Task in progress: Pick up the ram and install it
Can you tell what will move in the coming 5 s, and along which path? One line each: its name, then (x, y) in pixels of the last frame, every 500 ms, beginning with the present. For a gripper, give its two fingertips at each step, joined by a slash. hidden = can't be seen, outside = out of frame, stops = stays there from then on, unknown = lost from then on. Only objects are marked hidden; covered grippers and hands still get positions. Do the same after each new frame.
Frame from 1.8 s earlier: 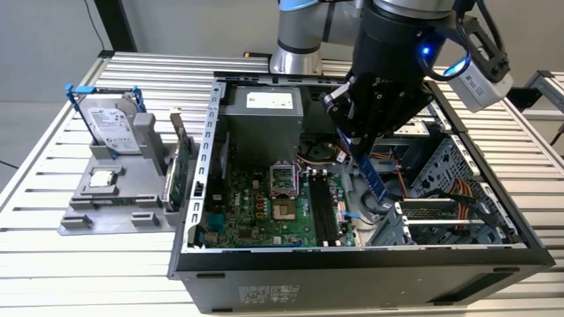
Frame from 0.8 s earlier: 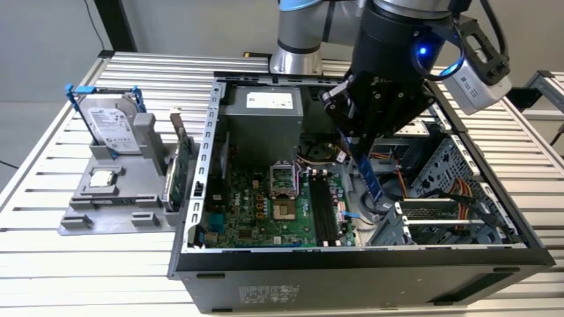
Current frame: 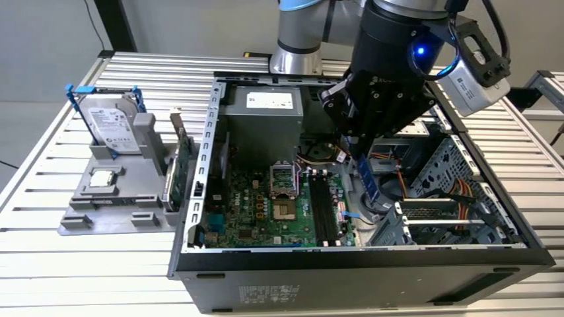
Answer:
blue RAM stick: (360, 166) (360, 167) (360, 168) (359, 169) (359, 170) (358, 171) (357, 173) (356, 177) (355, 181) (353, 183) (352, 185)
gripper: (358, 154)/(358, 154) (357, 154)/(357, 154) (357, 154)/(357, 154) (357, 154)/(357, 154) (356, 156)/(356, 156) (356, 157)/(356, 157) (355, 160)/(355, 160) (353, 163)/(353, 163) (351, 168)/(351, 168) (350, 172)/(350, 172) (349, 173)/(349, 173)

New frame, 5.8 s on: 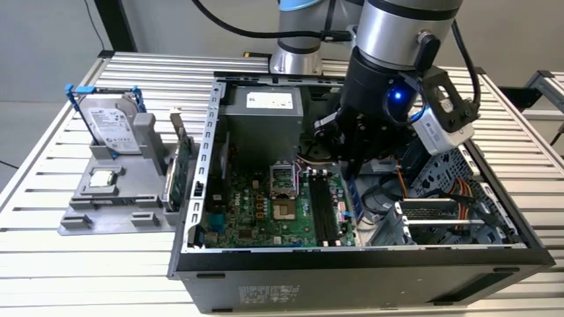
blue RAM stick: (351, 188) (351, 189) (350, 190) (349, 191) (347, 192) (345, 193) (343, 192) (341, 192) (340, 193) stops
gripper: (349, 175)/(349, 175) (350, 177)/(350, 177) (351, 178)/(351, 178) (350, 180)/(350, 180) (348, 181)/(348, 181) (345, 181)/(345, 181) (342, 180)/(342, 180) (341, 180)/(341, 180) (340, 181)/(340, 181) stops

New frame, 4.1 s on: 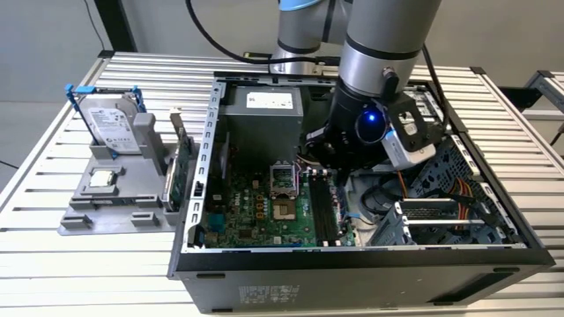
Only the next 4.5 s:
gripper: (339, 182)/(339, 182) (337, 181)/(337, 181) (337, 181)/(337, 181) (338, 184)/(338, 184) (338, 187)/(338, 187) (338, 189)/(338, 189) stops

